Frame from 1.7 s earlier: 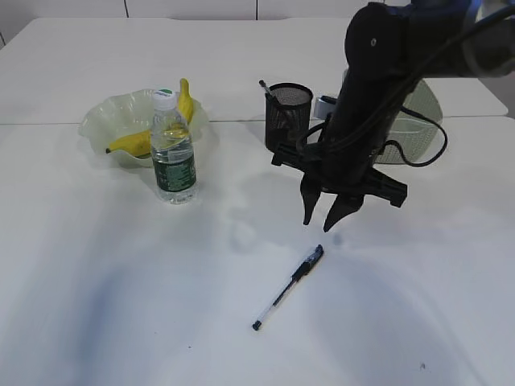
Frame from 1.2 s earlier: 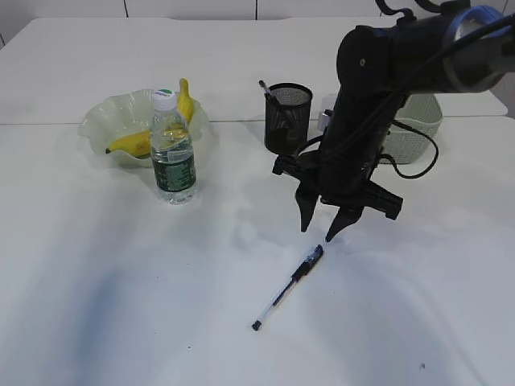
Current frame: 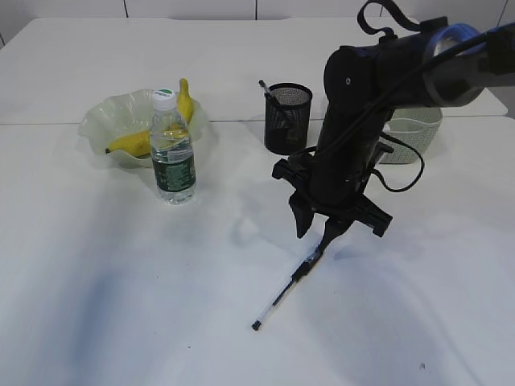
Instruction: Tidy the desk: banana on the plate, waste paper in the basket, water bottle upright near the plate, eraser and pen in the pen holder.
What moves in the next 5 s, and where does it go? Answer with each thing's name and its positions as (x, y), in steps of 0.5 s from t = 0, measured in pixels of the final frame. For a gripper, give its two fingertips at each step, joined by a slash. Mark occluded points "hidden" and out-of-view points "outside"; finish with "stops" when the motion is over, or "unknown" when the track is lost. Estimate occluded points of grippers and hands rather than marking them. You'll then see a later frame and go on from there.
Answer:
robot's right gripper: (304, 232)/(322, 244) (304, 236)/(323, 247) (306, 236)/(324, 247) (307, 240)/(325, 251) (307, 240)/(325, 251) (307, 240)/(325, 251) (305, 246)/(323, 257) (303, 249)/(321, 260) (302, 256)/(320, 267) stops

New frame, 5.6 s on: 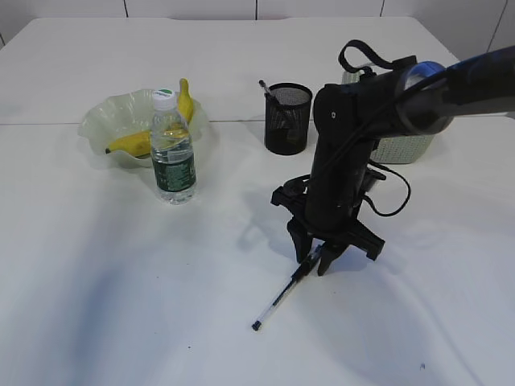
black and clear pen: (288, 287) (288, 287) (288, 287) (288, 287) (288, 287) (295, 284) (311, 272) (317, 256) (318, 242) (319, 231) (319, 188)
robot's right gripper: (304, 257)/(322, 268) (304, 257)/(322, 268) (302, 254)/(319, 265) (303, 255)/(318, 264) (305, 256)/(316, 263) (311, 256)/(318, 260) (330, 243)/(337, 246) (329, 229)/(336, 232) (330, 207)/(337, 209) (330, 196)/(337, 198) (334, 156)/(341, 157)

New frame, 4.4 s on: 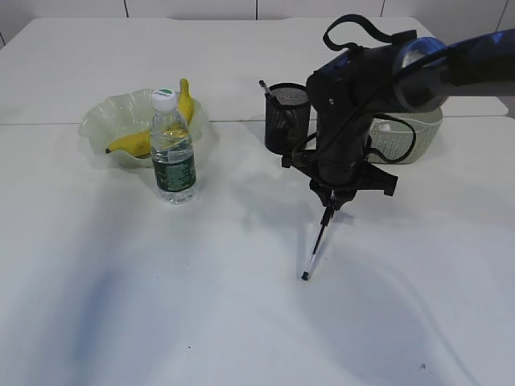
black and clear pen: (319, 236) (319, 193) (319, 150) (317, 110) (314, 69) (308, 45) (298, 54) (294, 65) (297, 77) (299, 87) (295, 94)
robot's right gripper: (331, 201)/(338, 203) (334, 162)/(341, 163) (331, 111)/(337, 113) (324, 50)/(331, 50) (329, 8)/(336, 8) outside (307, 9)/(313, 10) (300, 19)/(306, 20) (302, 26)/(308, 26) (299, 40)/(305, 40) (294, 42)/(303, 41)

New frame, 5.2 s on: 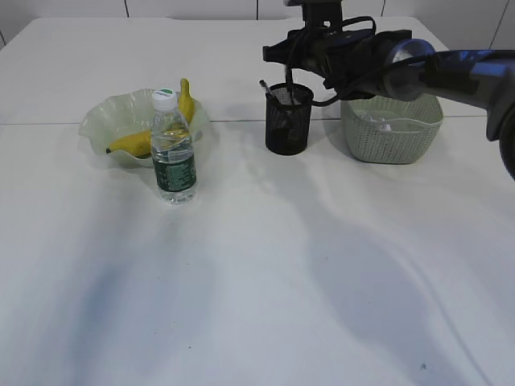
black and clear pen: (291, 97) (279, 106) stops
robot's right gripper: (293, 42)/(304, 41) (294, 41)/(306, 40) outside outside outside outside outside outside outside stops

